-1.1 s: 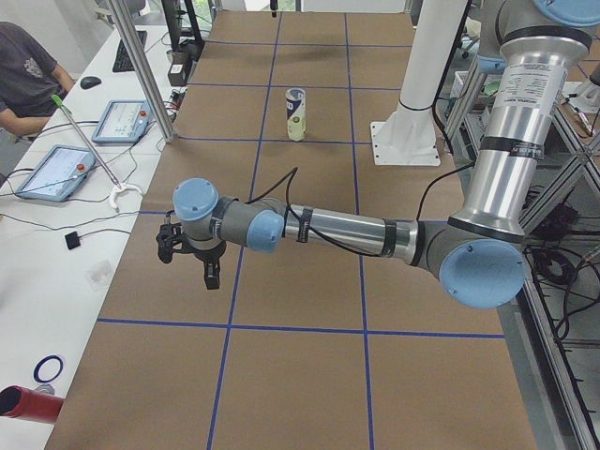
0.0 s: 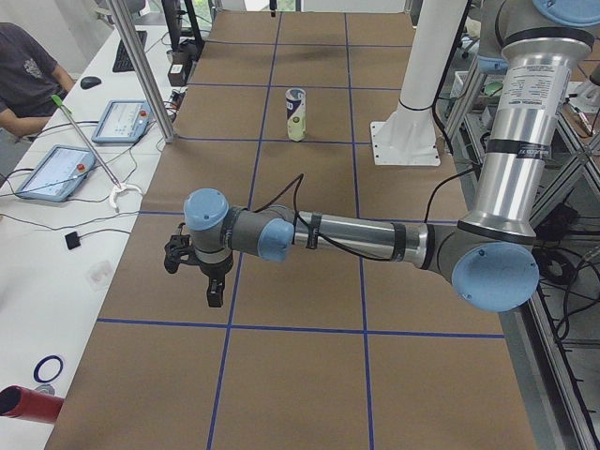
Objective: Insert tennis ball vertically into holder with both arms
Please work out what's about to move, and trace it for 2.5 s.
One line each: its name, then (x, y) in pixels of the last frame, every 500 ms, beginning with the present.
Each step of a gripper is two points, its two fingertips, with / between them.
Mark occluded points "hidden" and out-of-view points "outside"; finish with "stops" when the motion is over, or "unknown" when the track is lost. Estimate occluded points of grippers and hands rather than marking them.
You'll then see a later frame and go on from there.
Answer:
robot's left gripper: (220, 304)/(225, 272) (223, 296)/(227, 265) (222, 293)/(227, 262) stops

